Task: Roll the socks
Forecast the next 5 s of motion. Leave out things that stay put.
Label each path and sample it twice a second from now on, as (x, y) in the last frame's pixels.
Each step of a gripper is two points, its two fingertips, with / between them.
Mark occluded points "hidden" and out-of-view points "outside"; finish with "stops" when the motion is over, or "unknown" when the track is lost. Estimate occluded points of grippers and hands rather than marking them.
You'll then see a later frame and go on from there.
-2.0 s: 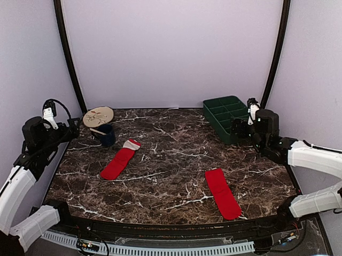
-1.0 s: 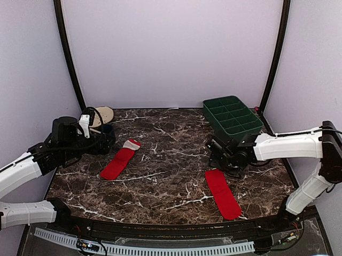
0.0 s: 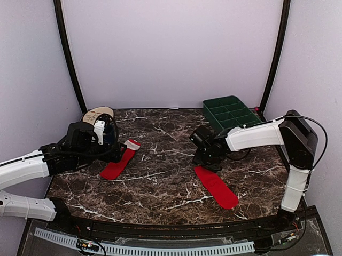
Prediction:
red sock with white motif: (215, 186) (188, 168) (174, 165) (175, 166) (177, 166) (177, 166) (174, 165) (175, 165) stops
robot's left gripper: (107, 142)/(126, 146) (114, 145)/(133, 151) (115, 145)/(134, 151) (132, 148)/(150, 157) (143, 151)/(159, 157) (146, 156)/(160, 159) (143, 158)/(153, 157) (145, 163)/(152, 163) (152, 165)/(156, 165) (152, 165)/(152, 165) (151, 162)/(152, 162)
robot's right gripper: (196, 163)/(209, 168) (160, 152)/(173, 157) (145, 152)/(159, 156) (167, 144)/(183, 150) (191, 162)/(206, 167) (193, 166)/(208, 170) (192, 162)/(207, 165) (192, 161)/(207, 163) (192, 161)/(207, 163) (192, 160)/(207, 162) (186, 158)/(202, 160)

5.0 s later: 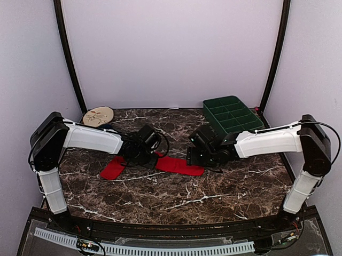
red sock with white motif: (177, 165) (176, 162) (173, 160) (172, 159) (171, 159) (171, 158) (161, 155) (150, 152) (140, 148) (150, 155) (164, 163)
robot's left gripper: (152, 162)/(152, 162) (151, 154)/(151, 154) (150, 150)/(150, 151) (151, 149)/(151, 149) (152, 149)/(153, 149) (154, 148)/(154, 148) (153, 149)/(153, 149) (145, 133)/(145, 133) (142, 126)/(143, 126) (157, 144)/(157, 144) (177, 157)/(178, 157)
robot's right gripper: (187, 158)/(202, 160) (187, 154)/(197, 159) (179, 156)/(187, 162) (171, 152)/(180, 158) (163, 150)/(172, 156) (163, 156)/(171, 161) (164, 157)/(167, 159) (155, 146)/(156, 146) (139, 143)/(140, 143) (166, 167)/(173, 172) (188, 163)/(196, 168)

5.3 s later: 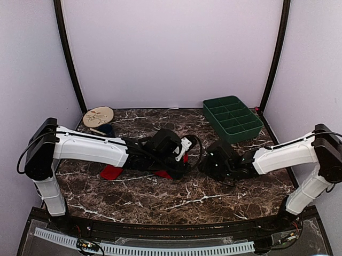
red sock with white motif: (172, 168) (179, 172) (183, 173) (183, 173) (181, 173) (180, 173) (177, 171) (173, 169) (172, 169) (168, 168) (168, 171)
robot's left gripper: (182, 161)/(191, 169) (181, 163)/(192, 172) (174, 164)/(180, 169) (169, 169)/(172, 171) (163, 176)/(166, 177) (160, 178)/(163, 179) (158, 179)/(161, 180) (164, 163)/(171, 165) (176, 163)/(184, 162) (179, 163)/(187, 160) (164, 175)/(173, 172)
robot's right gripper: (198, 166)/(207, 171) (209, 167)/(217, 172) (206, 173)/(214, 178) (198, 177)/(207, 182) (198, 180)/(203, 183) (200, 181)/(202, 183) (202, 180)/(202, 180) (200, 173)/(200, 173) (202, 173)/(202, 173) (197, 171)/(197, 171) (186, 184)/(188, 183)

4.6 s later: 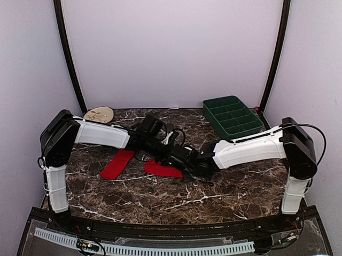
red sock with white motif: (166, 168) (169, 172) (169, 173) (171, 174) (172, 172) (172, 171) stops
robot's left gripper: (179, 164)/(188, 161) (157, 173)/(166, 171) (144, 175)/(153, 174) (147, 174)/(154, 174) (151, 169)/(158, 169) (160, 160)/(166, 160) (167, 160)/(172, 160) (155, 154)/(166, 154) (140, 163)/(149, 163) (138, 168)/(146, 166) (136, 170)/(144, 168)
robot's right gripper: (193, 171)/(193, 171) (180, 191)/(185, 190) (171, 186)/(180, 185) (187, 165)/(193, 163) (184, 176)/(189, 174) (181, 183)/(186, 182) (166, 188)/(174, 186) (167, 183)/(178, 177) (169, 193)/(176, 186) (168, 199)/(173, 192) (169, 200)/(172, 195)

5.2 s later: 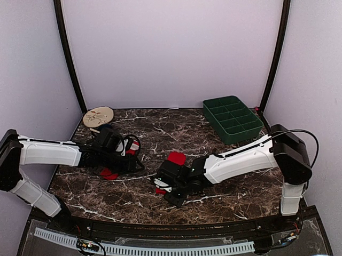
robot's left gripper: (136, 170)/(144, 168) (136, 169)/(143, 168) (137, 169)/(144, 167) (137, 172)/(144, 170) (140, 172)/(146, 171) (149, 184)/(154, 187) (153, 184)/(159, 188) (156, 182)/(161, 188) (158, 186)/(162, 190) (162, 188)/(163, 188) (162, 189)/(162, 190)
robot's right gripper: (169, 199)/(172, 195) (169, 198)/(174, 190) (171, 193)/(172, 192) (171, 196)/(171, 196) (166, 192)/(167, 192) (170, 192)/(170, 192) (170, 191)/(170, 191) stops

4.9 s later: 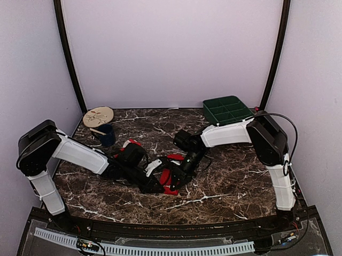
red sock with white motif: (170, 174) (171, 173) (170, 176) (169, 178) (169, 178) (168, 179) (168, 180) (168, 180) (168, 180) (167, 180) (165, 179)
robot's left gripper: (163, 190)/(163, 190) (162, 187)/(162, 187) (159, 193)/(159, 193) (158, 194)/(159, 194) (158, 196)/(158, 196) (158, 197)/(159, 197) (158, 197)/(158, 197) (158, 198)/(158, 197) (158, 198)/(159, 197) (153, 193)/(157, 191) (148, 184)/(152, 181)
robot's right gripper: (172, 190)/(174, 190) (174, 187)/(179, 186) (182, 183)/(188, 181) (176, 192)/(181, 185) (172, 194)/(176, 186) (167, 206)/(169, 196) (167, 207)/(168, 197) (168, 204)/(169, 198) (168, 202)/(169, 200) stops

